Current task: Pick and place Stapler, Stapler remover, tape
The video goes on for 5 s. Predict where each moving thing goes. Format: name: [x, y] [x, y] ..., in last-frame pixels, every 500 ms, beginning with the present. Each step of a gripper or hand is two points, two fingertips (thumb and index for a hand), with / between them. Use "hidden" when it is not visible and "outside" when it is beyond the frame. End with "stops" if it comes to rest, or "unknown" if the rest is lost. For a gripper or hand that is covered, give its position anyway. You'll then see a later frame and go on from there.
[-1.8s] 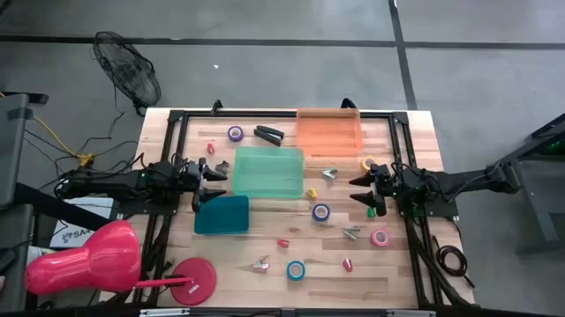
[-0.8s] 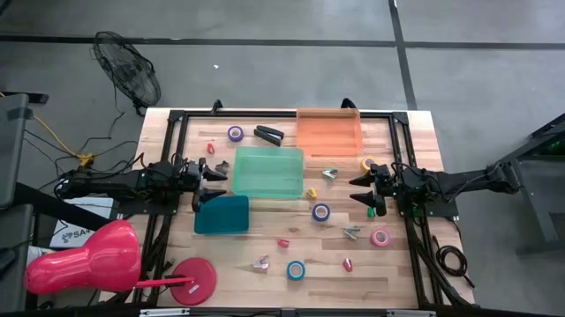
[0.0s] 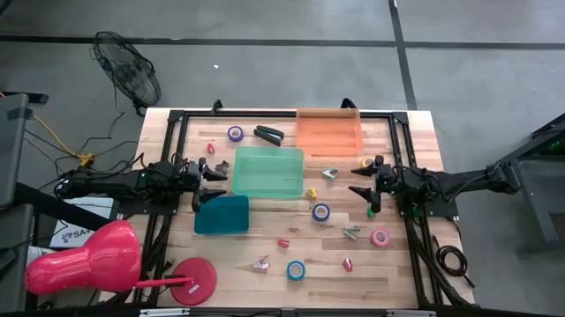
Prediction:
robot's right gripper: [348, 187]/[351, 171] [348, 182]/[352, 166] [349, 185]/[350, 172] [361, 171]/[371, 164] [351, 168]/[362, 164] [350, 170]/[363, 170] [353, 178]/[367, 175] [359, 172]/[372, 164] [362, 174]/[371, 162] [360, 178]/[370, 167] [359, 178]/[366, 171]

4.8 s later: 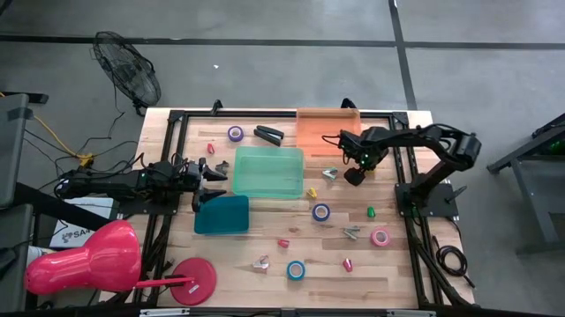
yellow tape roll: [368, 165] [368, 165] hidden hidden hidden [348, 139] stops
robot's right gripper: [360, 180]/[369, 170] [361, 177]/[364, 174] [355, 171]/[356, 169] [340, 133]/[341, 131] [339, 136]/[341, 136] [341, 140]/[343, 140] [345, 145]/[347, 144] [340, 146]/[346, 144] [340, 136]/[348, 133] [344, 127]/[351, 124] [355, 115]/[363, 112]

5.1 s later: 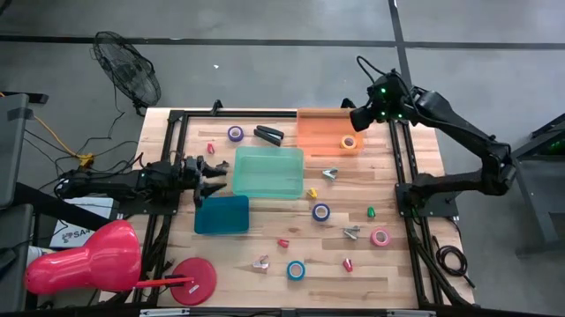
purple tape roll: [235, 134] [235, 134] [235, 134] [235, 134] [235, 134] [235, 134] [235, 134] [235, 135] [239, 137] [261, 120] [293, 103]
robot's left gripper: [226, 173]/[227, 184] [219, 154]/[222, 161] [219, 142]/[227, 149] [225, 139]/[236, 143] [225, 130]/[236, 133] [222, 130]/[234, 131] [224, 132]/[234, 133] [227, 136]/[232, 137] [233, 136]/[235, 137] [259, 117]/[261, 118] [295, 96]/[296, 97]
robot's right gripper: [355, 116]/[363, 112] [351, 120]/[359, 116] [351, 119]/[358, 115] [350, 119]/[358, 115] [350, 119]/[358, 115] [351, 118]/[359, 114] [352, 117]/[359, 113] [351, 117]/[359, 113] [351, 117]/[359, 113] [350, 119]/[357, 114] [323, 117]/[326, 110]

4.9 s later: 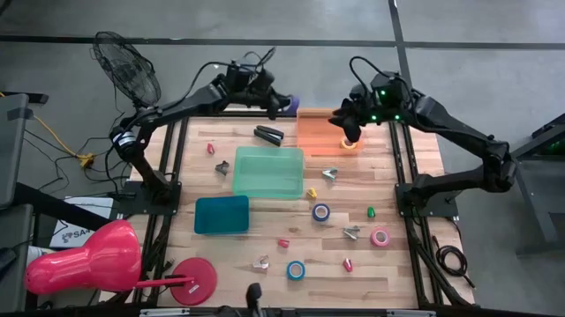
purple tape roll: [291, 104] [298, 100] [300, 106] [301, 104] [303, 108] [303, 110] [310, 110] [324, 108] hidden [347, 124] [346, 126]
robot's left gripper: [292, 100]/[293, 102] [303, 95]/[303, 96] [306, 99]/[306, 100] [306, 98]/[306, 99] [308, 103]/[308, 104] [308, 104]/[307, 107] [302, 100]/[303, 108] [287, 98]/[289, 108] [280, 100]/[284, 109] [275, 100]/[281, 109] [267, 100]/[275, 109]
robot's right gripper: [327, 120]/[330, 113] [311, 112]/[313, 103] [299, 121]/[301, 111] [297, 119]/[299, 110] [291, 120]/[292, 113] [292, 120]/[292, 119] [299, 121]/[299, 119] [318, 114]/[319, 113] [321, 123]/[322, 123] [335, 125]/[337, 125] [339, 129]/[342, 129]

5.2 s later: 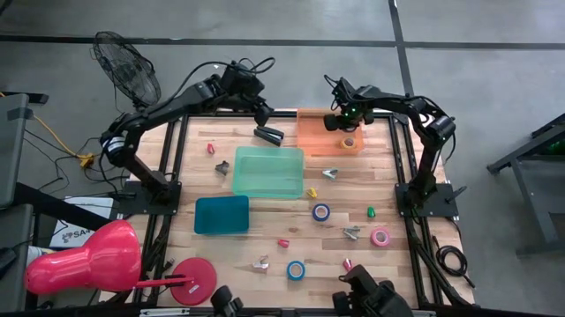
hand on the left: outside outside outside [231, 310]/[224, 294] [240, 296]/[236, 283] [246, 290]/[243, 277] [249, 287]/[246, 274] [250, 286]/[248, 274] [250, 288]/[247, 275] [249, 290]/[246, 278] [247, 294]/[244, 282]
robot's left gripper: [265, 101]/[273, 110] [267, 107]/[275, 116] [263, 108]/[269, 120] [264, 112]/[267, 124] [268, 119]/[269, 131] [270, 123]/[267, 135] [269, 123]/[265, 134] [269, 124]/[265, 136] [265, 127]/[261, 138] [269, 130]/[265, 141] [269, 131]/[267, 139]
robot's right gripper: [340, 129]/[343, 129] [338, 130]/[345, 129] [333, 133]/[344, 131] [335, 122]/[346, 120] [348, 112]/[358, 109] [349, 118]/[359, 113] stops

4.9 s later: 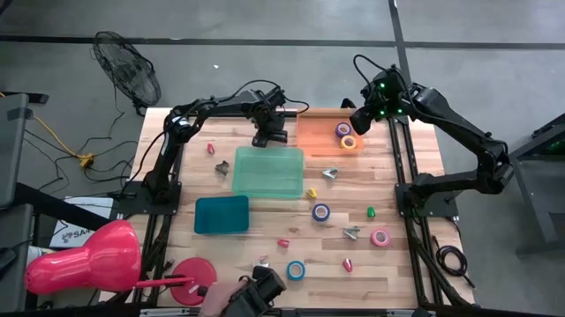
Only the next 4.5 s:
large black stapler: [273, 135] [269, 129] [276, 146] [281, 157] [280, 159] [284, 162] stops
hand on the left: [248, 292]/[245, 280] [242, 300]/[237, 288] outside outside outside outside outside outside outside outside
robot's left gripper: [269, 131]/[267, 138] [264, 125]/[264, 133] [270, 145]/[269, 153] [280, 152]/[280, 161] [265, 156]/[266, 165] [275, 158]/[275, 167] [279, 158]/[278, 166] [279, 158]/[278, 167] [278, 155]/[277, 170] [268, 149]/[270, 162]

